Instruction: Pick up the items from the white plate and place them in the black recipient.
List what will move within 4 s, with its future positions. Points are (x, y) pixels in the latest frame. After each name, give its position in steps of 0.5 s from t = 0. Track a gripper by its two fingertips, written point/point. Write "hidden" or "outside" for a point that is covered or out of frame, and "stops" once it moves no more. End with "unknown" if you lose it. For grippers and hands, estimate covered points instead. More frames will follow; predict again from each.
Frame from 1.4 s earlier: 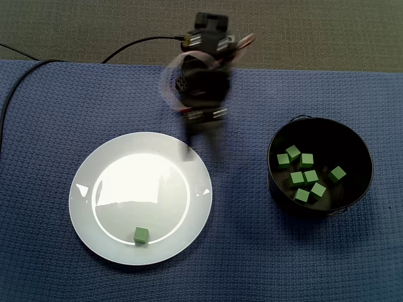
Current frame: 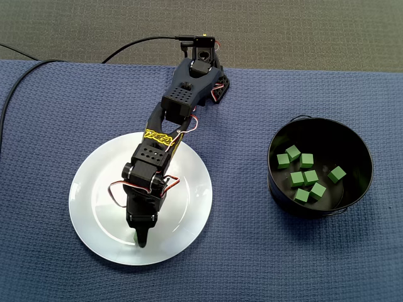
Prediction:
green cube: (141, 235) hidden (222, 150) (327, 131) (322, 180) (331, 182) stops
gripper: (144, 221)/(141, 236) (135, 219)/(134, 221) (181, 161)/(181, 162) (321, 138)/(323, 138) (310, 170)/(326, 174) (239, 135)/(260, 135) (204, 141)/(204, 141) (199, 135)/(199, 135) (195, 133)/(195, 133)

